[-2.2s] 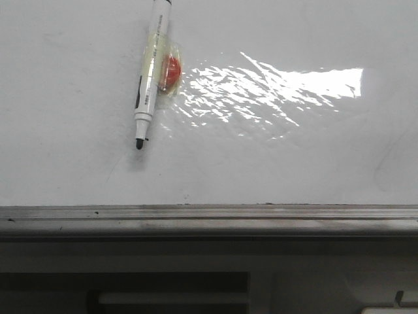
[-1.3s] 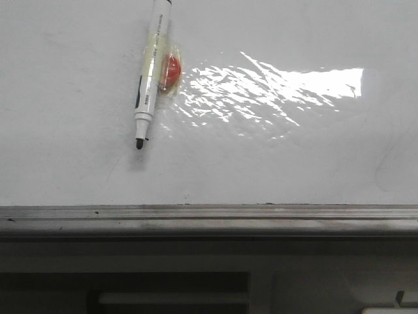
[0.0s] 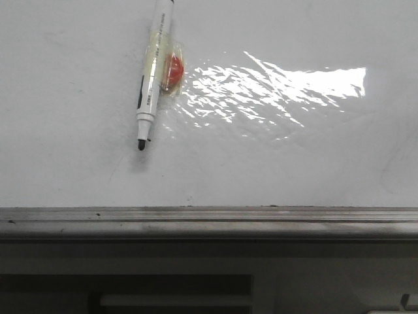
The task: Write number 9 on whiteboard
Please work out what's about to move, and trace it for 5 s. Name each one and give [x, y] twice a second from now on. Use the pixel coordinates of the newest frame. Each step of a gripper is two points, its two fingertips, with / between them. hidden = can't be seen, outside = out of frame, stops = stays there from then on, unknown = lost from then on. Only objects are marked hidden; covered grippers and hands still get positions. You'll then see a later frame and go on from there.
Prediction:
white marker with taped red magnet: [153, 69] [153, 69] [158, 71] [170, 74] [182, 77] [162, 73] [143, 68] [248, 39] [253, 16] [251, 0] [266, 0]
left black gripper: outside outside [83, 88]/[48, 94] [106, 135]/[81, 113] [129, 183]/[114, 132] [124, 174]/[107, 125] [118, 166]/[100, 119] outside outside outside outside

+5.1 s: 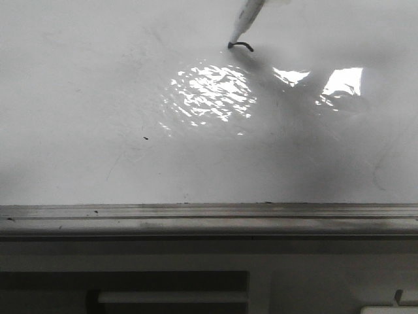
white marker with taped red magnet: [269, 0] [279, 0] [298, 18] [324, 89] [244, 77] [164, 65] [99, 54] [94, 46] [117, 53] [142, 59] [155, 60]
left black gripper: outside outside outside outside outside outside [123, 144]/[106, 111] [119, 98]/[100, 94] [138, 91]/[115, 94] [163, 91]/[139, 96] [187, 84]/[148, 95]

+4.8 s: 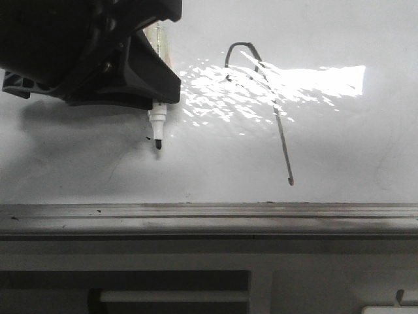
white marker with taped red magnet: [156, 61] [152, 59] [138, 51] [132, 48] stops
left black gripper: [178, 91]/[154, 97] [201, 73]/[139, 92] [134, 21]/[66, 46] outside outside outside outside outside outside outside outside

